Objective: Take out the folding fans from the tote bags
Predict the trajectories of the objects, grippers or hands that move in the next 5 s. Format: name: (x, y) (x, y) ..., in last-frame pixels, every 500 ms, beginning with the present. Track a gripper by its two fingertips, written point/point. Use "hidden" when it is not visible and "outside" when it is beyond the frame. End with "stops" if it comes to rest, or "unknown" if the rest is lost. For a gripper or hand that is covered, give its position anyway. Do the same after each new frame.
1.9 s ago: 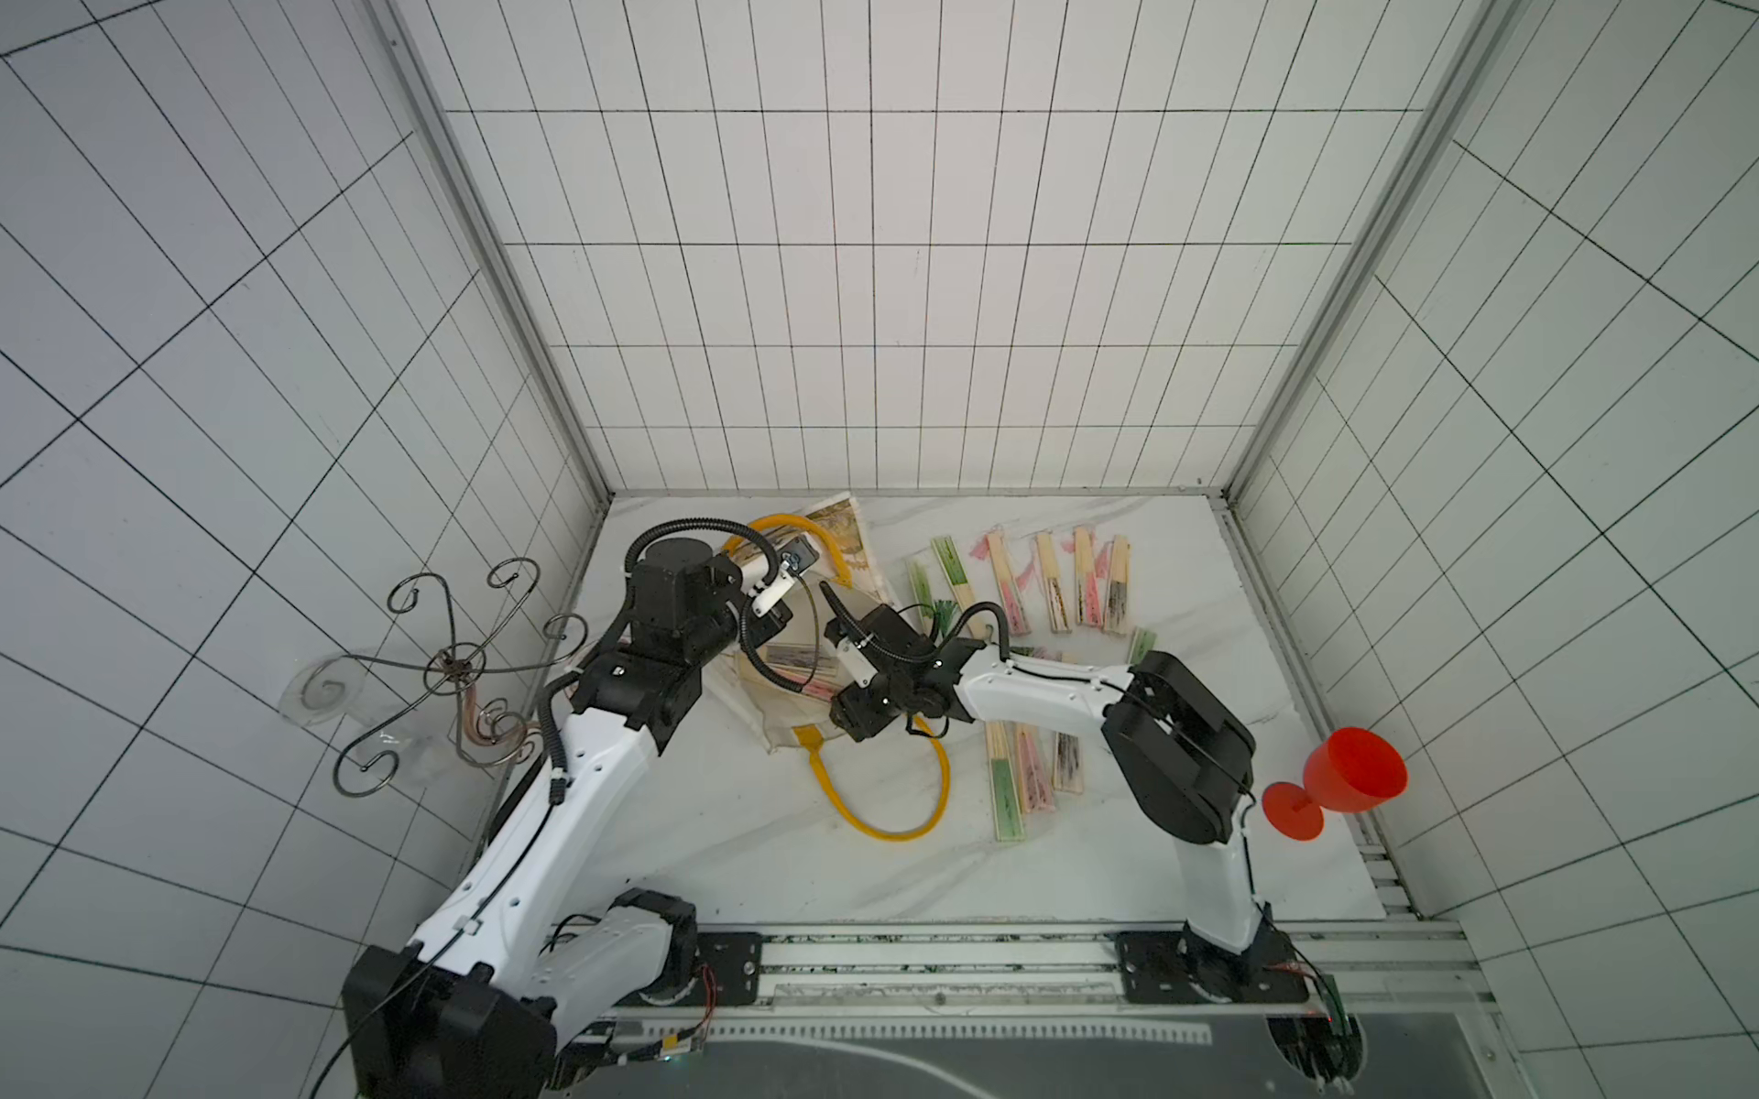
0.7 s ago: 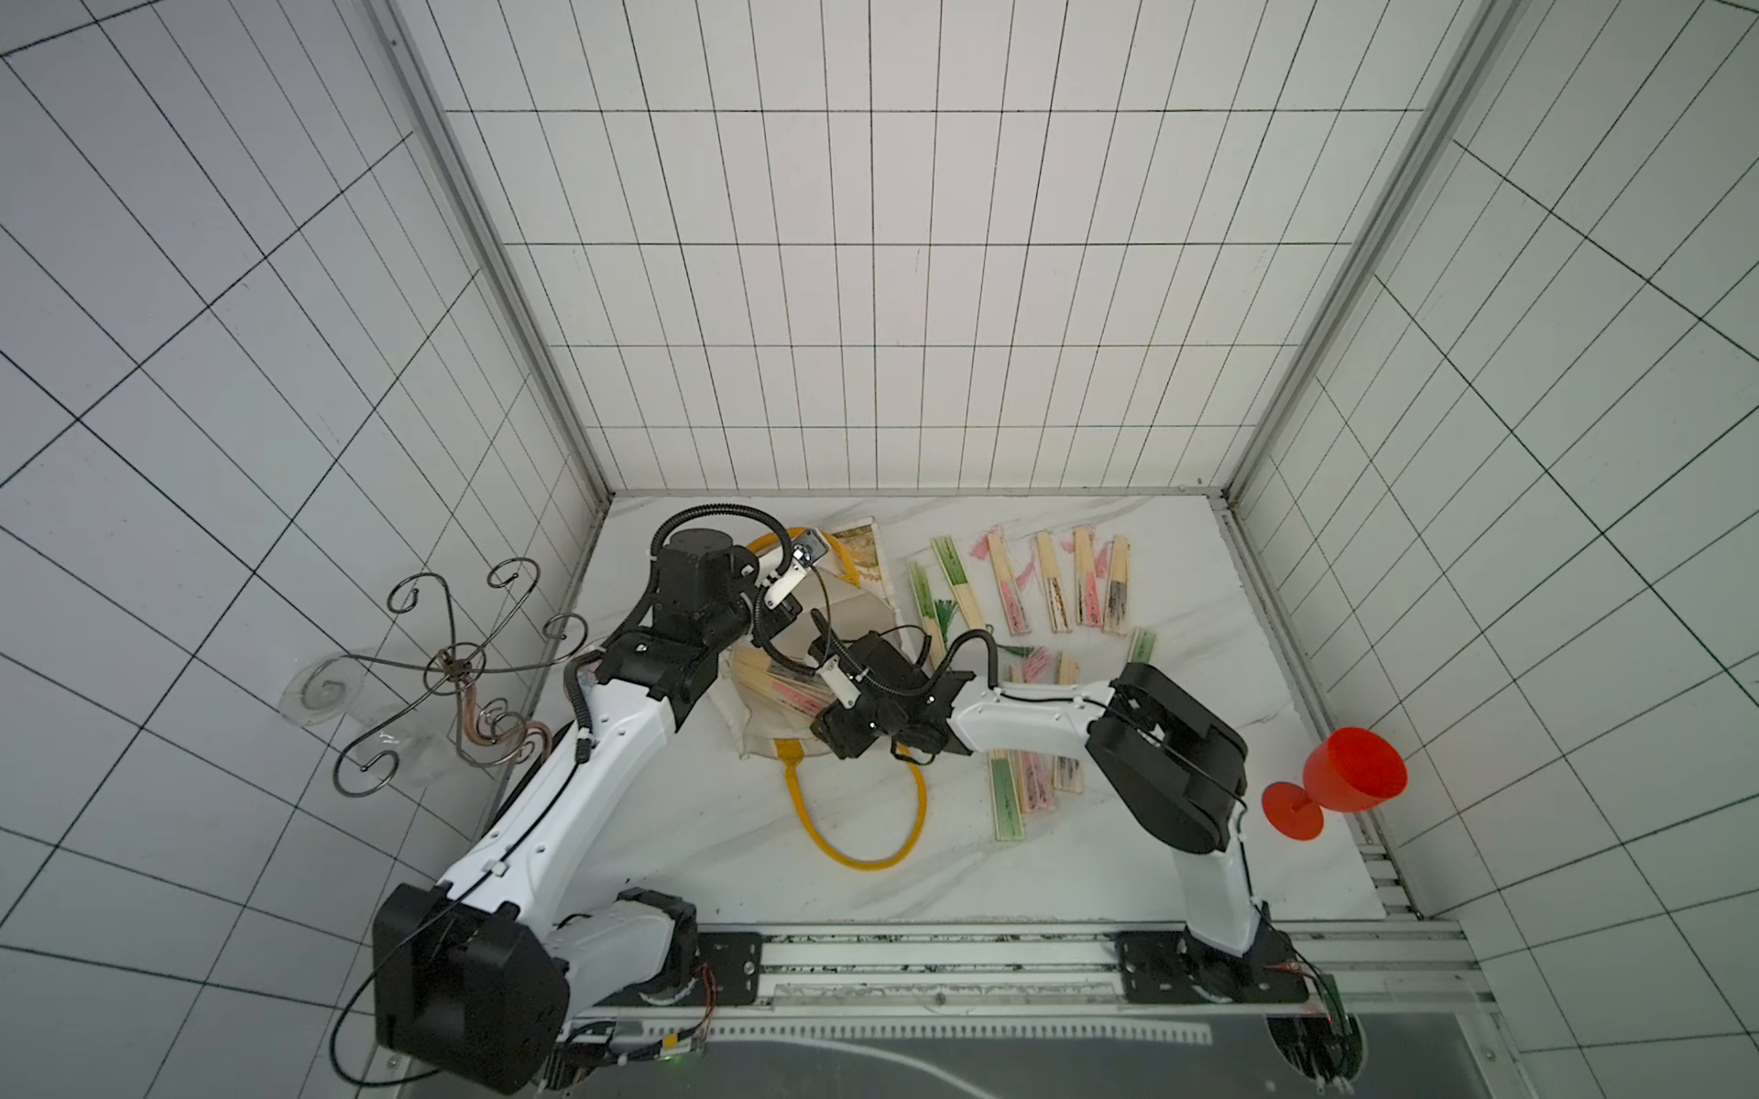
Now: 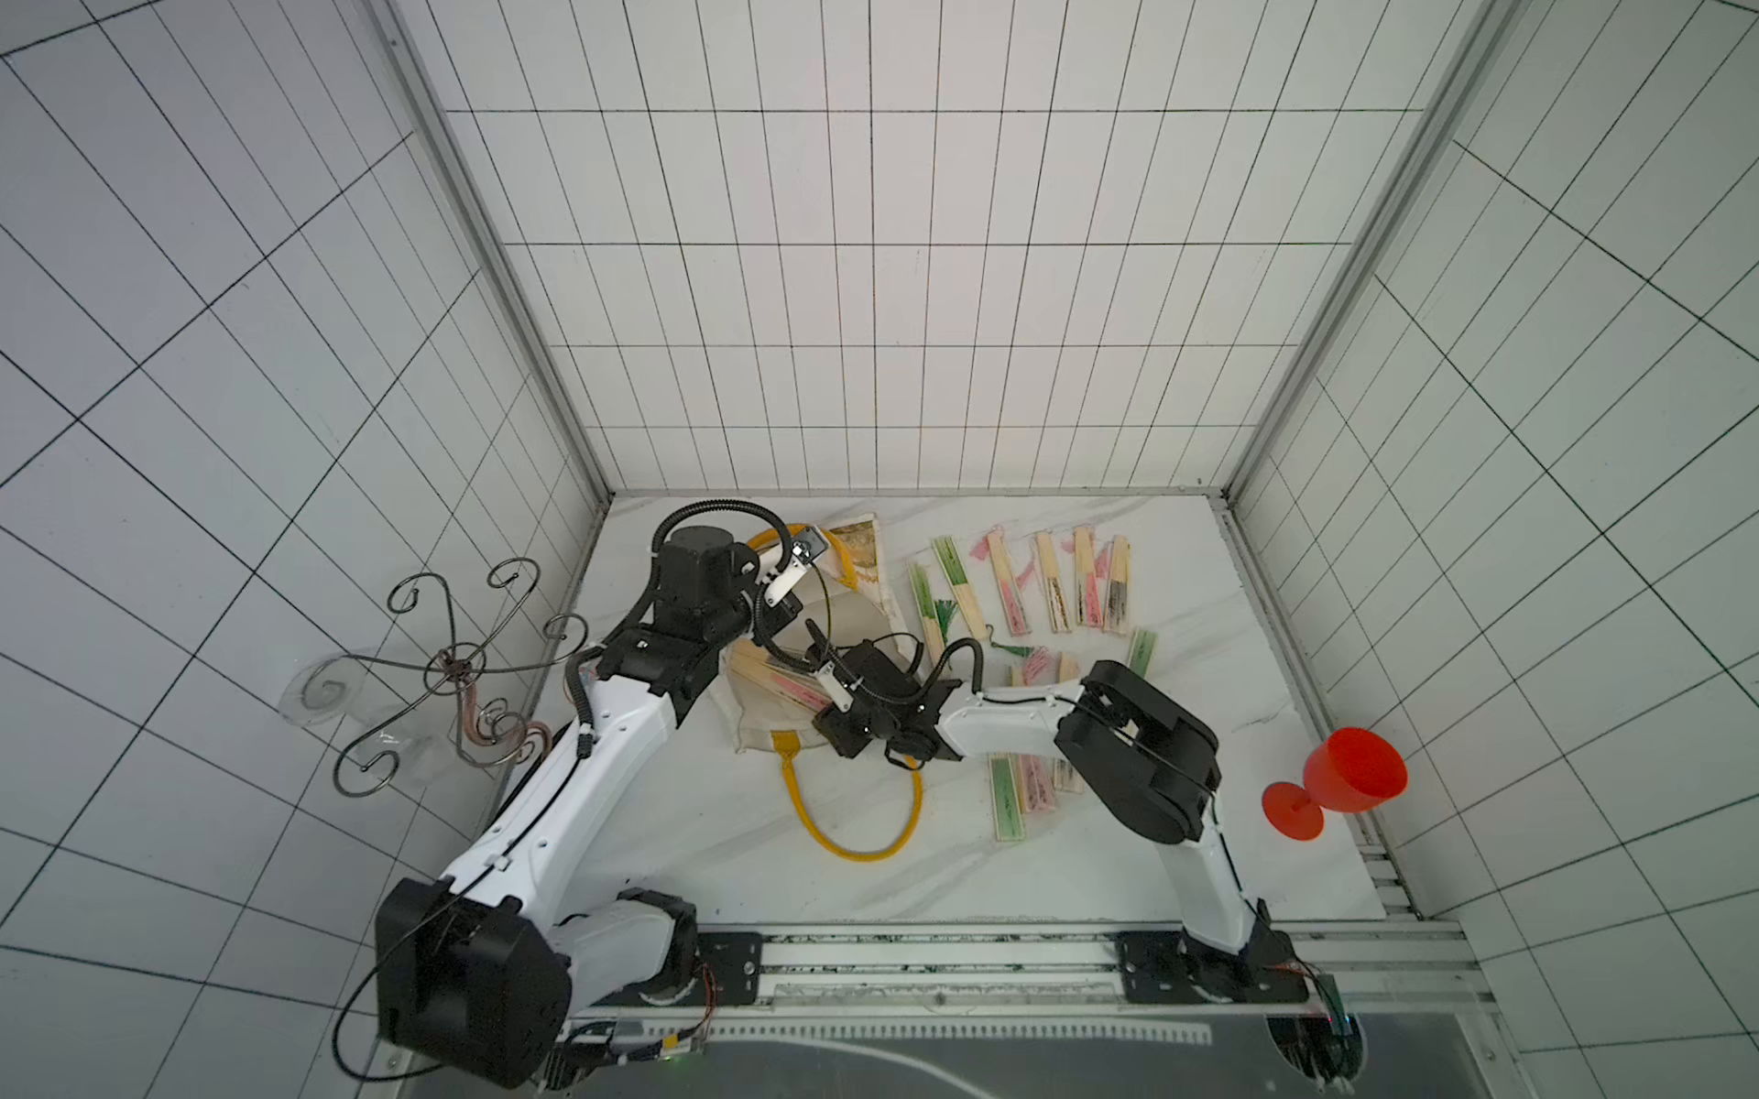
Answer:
pink folding fan: (780, 679) (780, 679) (780, 679) (780, 680) (782, 681) (805, 695) (892, 704) (948, 724) (952, 730) (940, 722) (937, 720)
robot's left gripper: (790, 567)/(792, 569) (795, 568)/(797, 571) (796, 571)/(798, 573) (794, 567)/(796, 569) (785, 557)/(787, 559) (773, 550)/(775, 552) (761, 549)/(763, 550) stops
robot's right gripper: (816, 725)/(841, 702) (811, 715)/(835, 691) (806, 709)/(820, 695) (811, 716)/(822, 704) (817, 726)/(829, 713) (849, 743)/(861, 729) (924, 768)/(939, 757) (983, 784)/(1000, 777) (977, 797)/(994, 792) (947, 776)/(976, 767) (946, 768)/(977, 758)

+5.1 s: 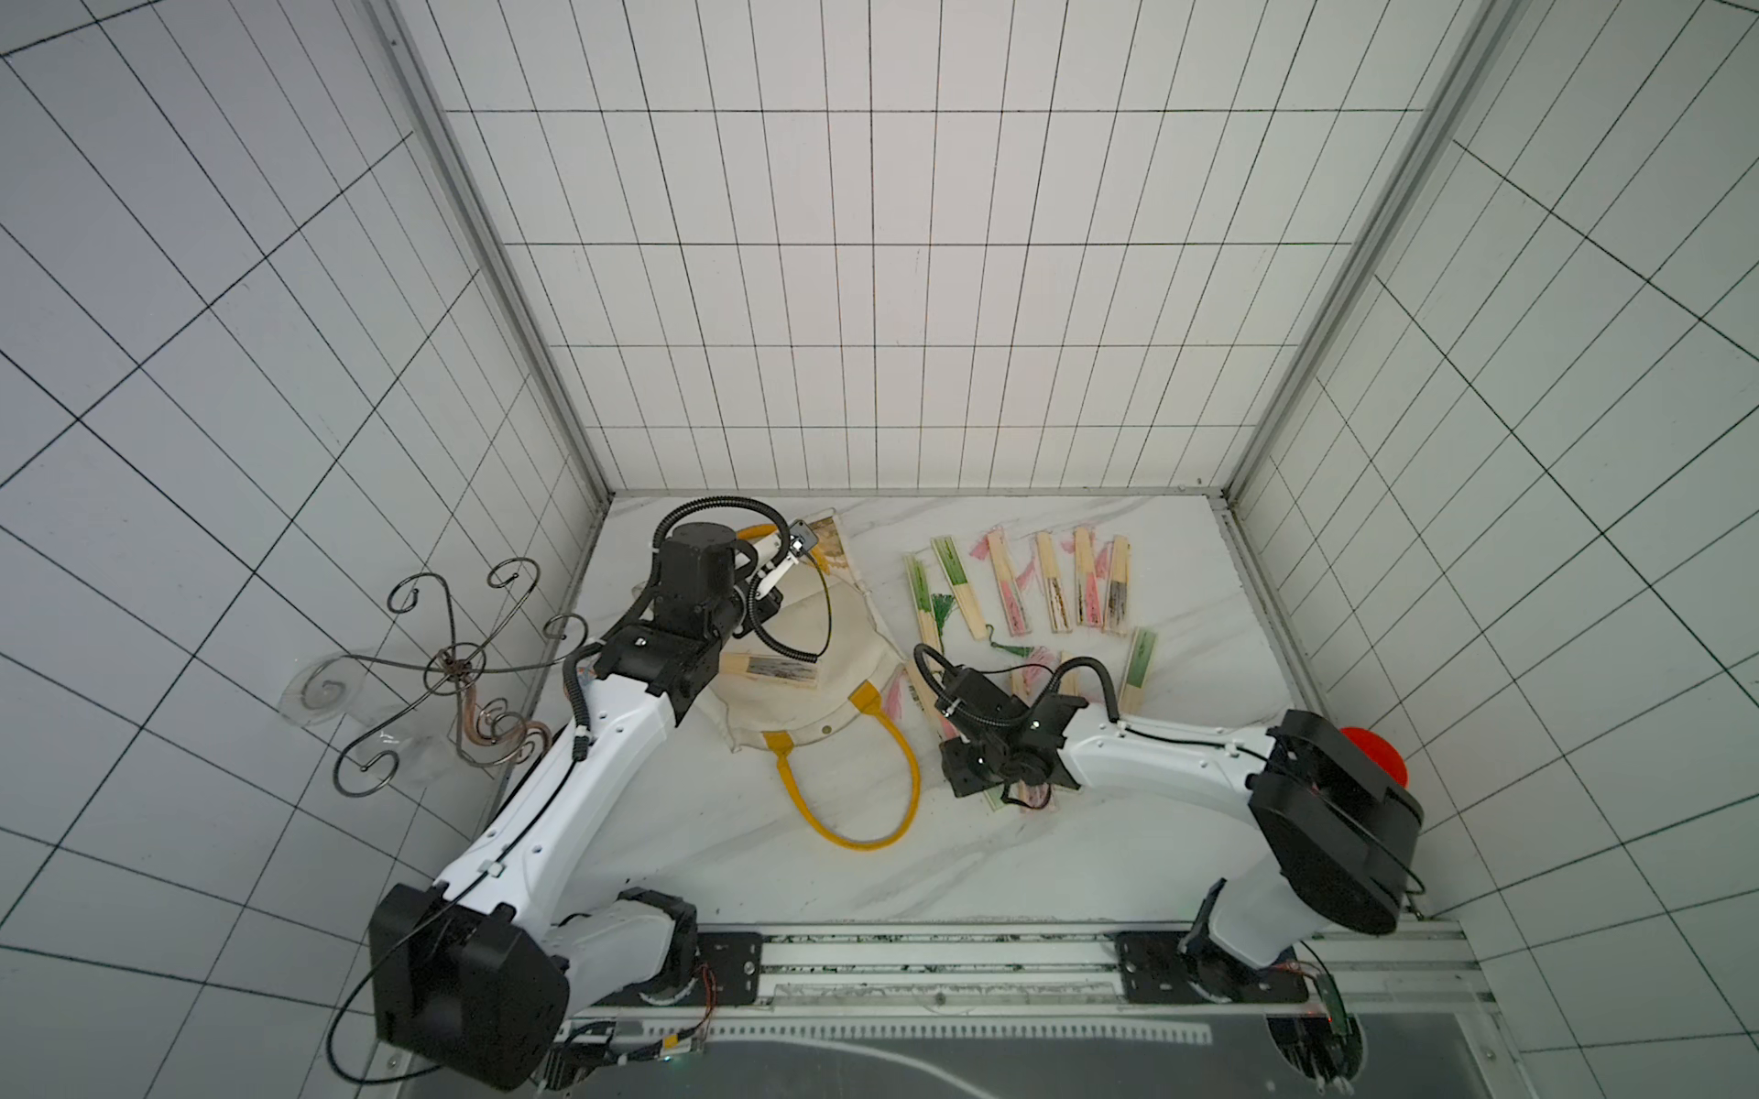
gray folding fan: (756, 665) (756, 665) (756, 665) (757, 666) (759, 668) (760, 669) (762, 672) (765, 677) (768, 682) (772, 688) (780, 696)
robot's right gripper: (946, 771)/(976, 761) (930, 775)/(956, 765) (922, 783)/(948, 772) (927, 758)/(964, 746) (886, 745)/(914, 719) (817, 727)/(847, 687) (797, 698)/(833, 650) (788, 699)/(815, 659) (792, 699)/(803, 681) (794, 713)/(806, 693) (802, 724)/(815, 705)

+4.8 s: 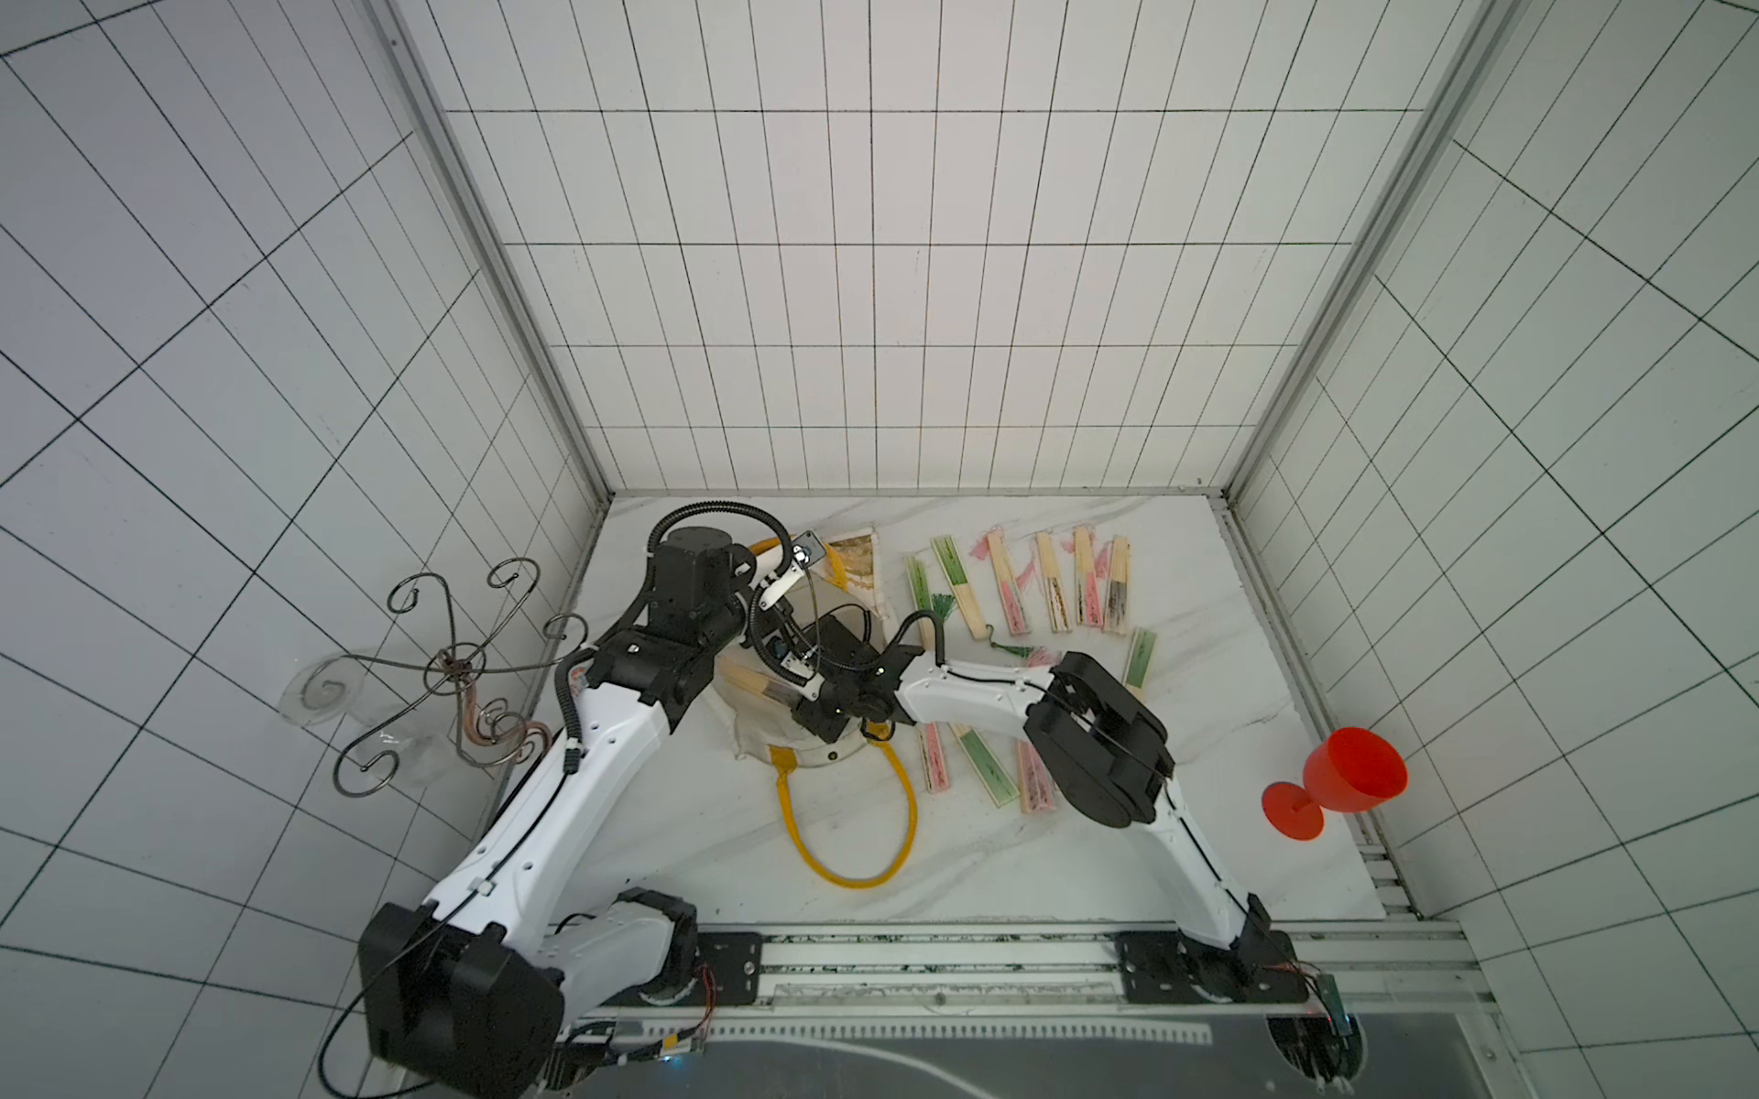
cream tote bag with yellow handles: (802, 662) (810, 668) (815, 672) (818, 668) (816, 657) (803, 648) (791, 639) (773, 600) (763, 580) (760, 561) (759, 541)
pink folding fan: (926, 731) (926, 731) (926, 731) (926, 731) (923, 731) (911, 732) (898, 733) (892, 698) (879, 670) stops
gray folding fan: (775, 692) (789, 704) (799, 719) (806, 725) (816, 717) (838, 694) (859, 672) (920, 617) (976, 598) (962, 680) (932, 786)
robot's left gripper: (772, 567)/(774, 569) (761, 556)/(763, 559) (755, 554)/(757, 556) (755, 554)/(757, 557) (756, 557)/(758, 560) (754, 557)/(755, 559) (726, 543)/(728, 544) (690, 496)/(693, 496) (692, 478)/(695, 478) (688, 457)/(690, 455) (686, 437)/(687, 435)
robot's right gripper: (796, 722)/(812, 700) (812, 731)/(823, 717) (822, 758)/(839, 738) (815, 767)/(836, 749) (818, 751)/(830, 746) (827, 733)/(830, 731) (870, 714)/(873, 712) (946, 686)/(949, 685) (1001, 654)/(1004, 654) (996, 746)/(1000, 745) (972, 848)/(975, 846)

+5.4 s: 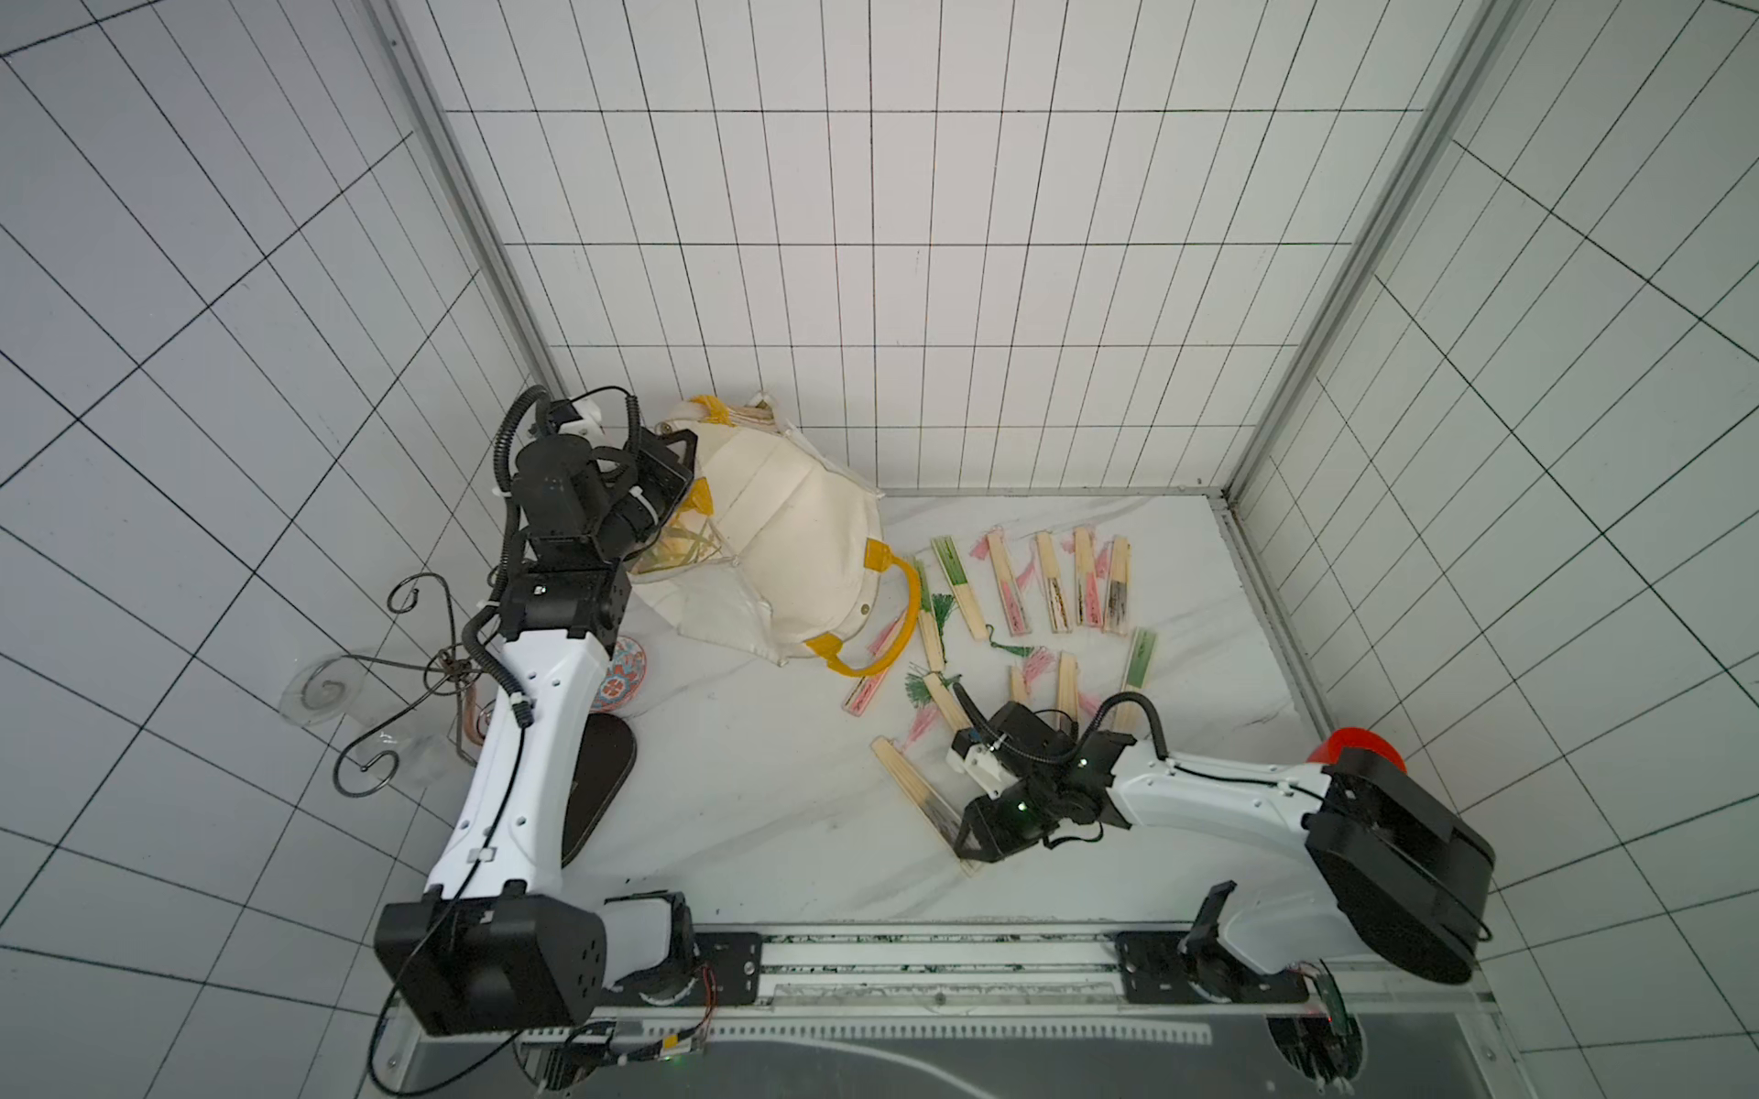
robot's left gripper: (689, 436)/(691, 434) (698, 450)/(699, 448) (701, 456)/(701, 454) (703, 457)/(704, 455) (690, 460)/(691, 458) (693, 532)/(695, 531) (691, 521)/(705, 511) (661, 484)/(709, 456) (658, 563)/(730, 544) (672, 664)/(748, 654) (651, 654)/(722, 638)
robot's right gripper: (956, 855)/(972, 848) (964, 773)/(993, 768) (893, 662)/(921, 662) (851, 625)/(875, 628) (866, 589)/(868, 589) (861, 510)/(862, 510) (861, 503)/(879, 505) (877, 471)/(906, 472) (1017, 527)/(1077, 529) (1137, 618)/(1215, 643) (1186, 635)/(1261, 669)

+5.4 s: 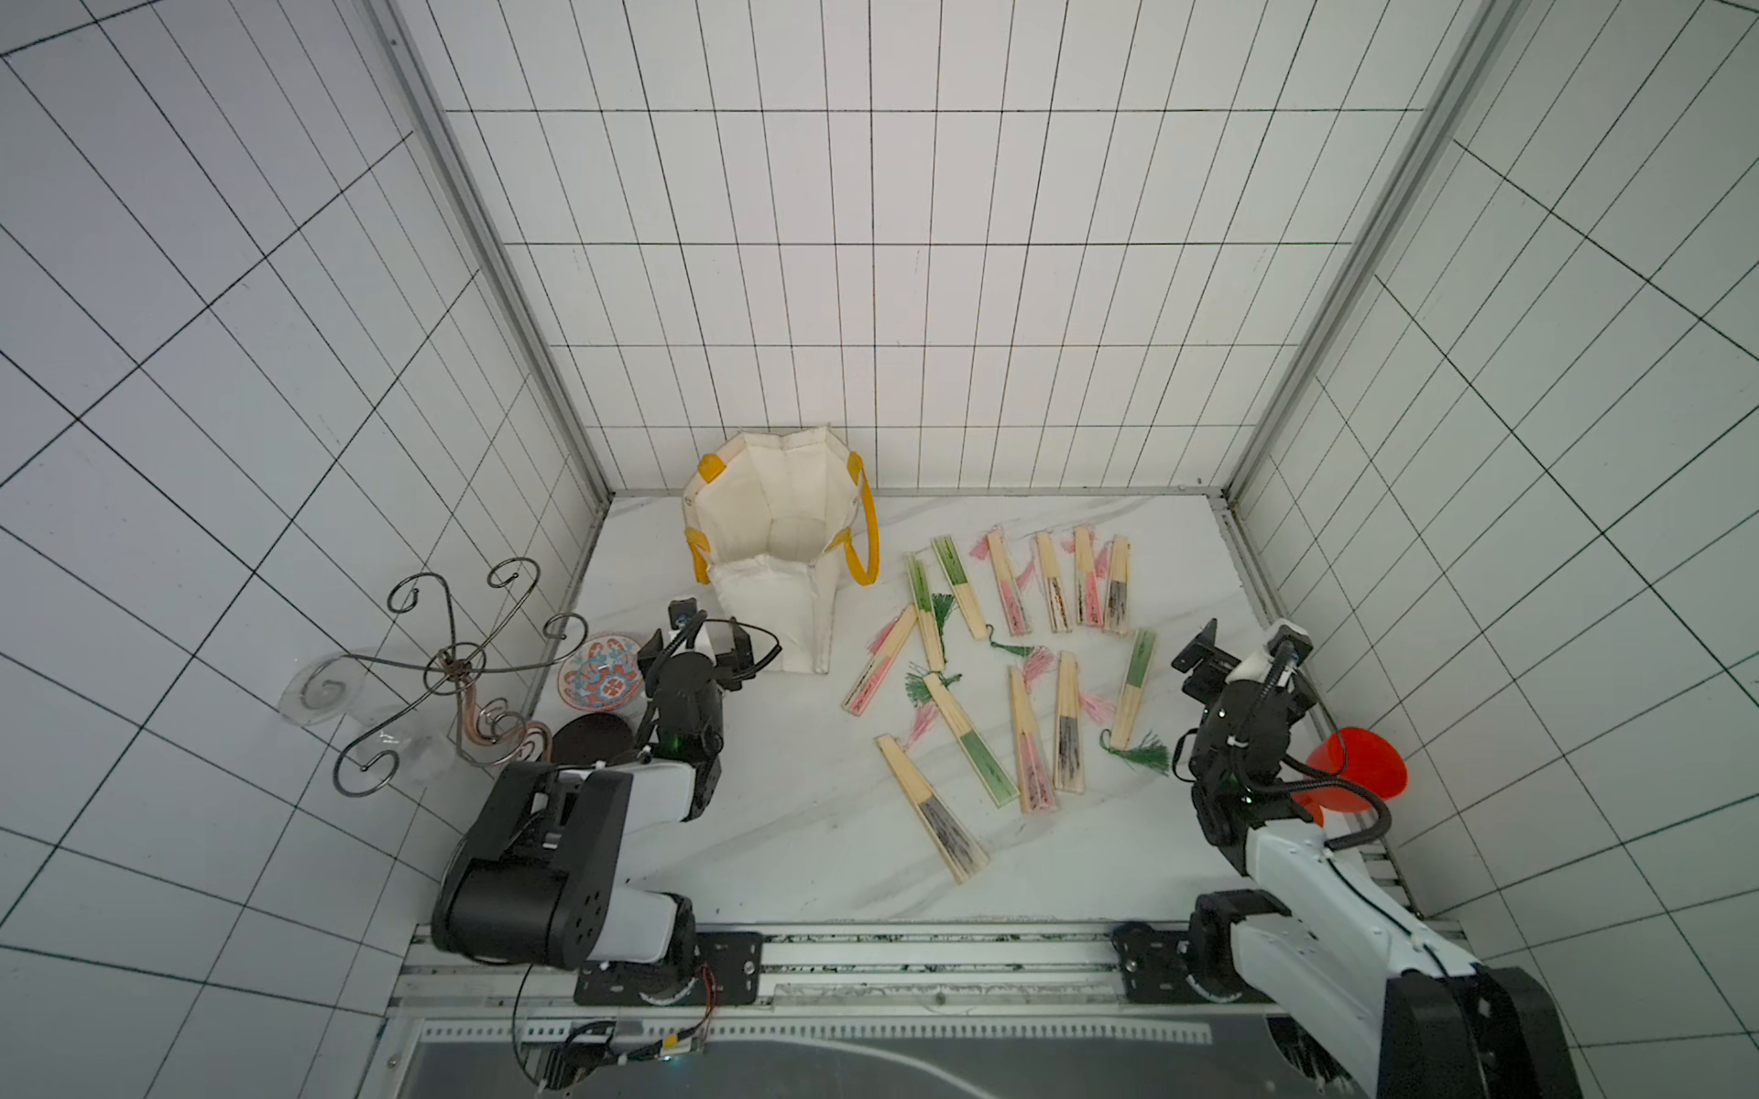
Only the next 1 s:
robot's right gripper: (1215, 624)/(1289, 664) (1202, 628)/(1273, 659) (1139, 647)/(1205, 654)

